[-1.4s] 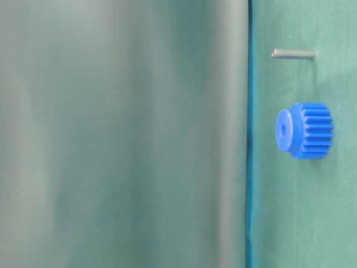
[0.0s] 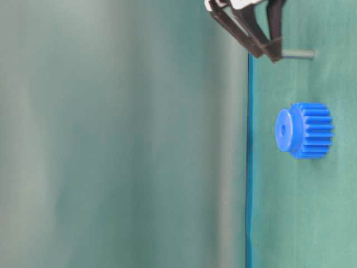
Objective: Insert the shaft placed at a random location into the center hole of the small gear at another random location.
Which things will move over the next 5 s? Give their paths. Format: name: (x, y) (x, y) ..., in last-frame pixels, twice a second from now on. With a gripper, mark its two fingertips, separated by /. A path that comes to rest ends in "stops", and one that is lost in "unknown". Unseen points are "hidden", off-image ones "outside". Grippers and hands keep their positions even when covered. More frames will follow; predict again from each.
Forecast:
silver metal shaft: (293, 54) (293, 54) (284, 54) (261, 54) (246, 68) (248, 100) (250, 132) (267, 130) (282, 130) hidden hidden
black and white robot gripper: (275, 60)/(258, 56) (276, 63)/(268, 60) (265, 63)/(260, 61) (240, 64)/(236, 62) (224, 78)/(221, 75) (226, 111)/(223, 108) (229, 143)/(226, 140) (245, 143)/(242, 140) (261, 143)/(258, 140) (278, 142)/(275, 139) (279, 143)/(275, 139)

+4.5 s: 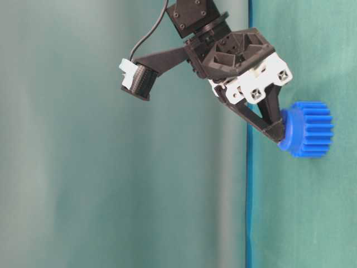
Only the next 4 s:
black and white robot gripper: (278, 142)/(275, 138) (279, 143)/(275, 139) (263, 147)/(259, 142) (224, 146)/(220, 143) (195, 100)/(189, 98) (184, 31)/(178, 31) (181, 3)/(177, 2) outside outside

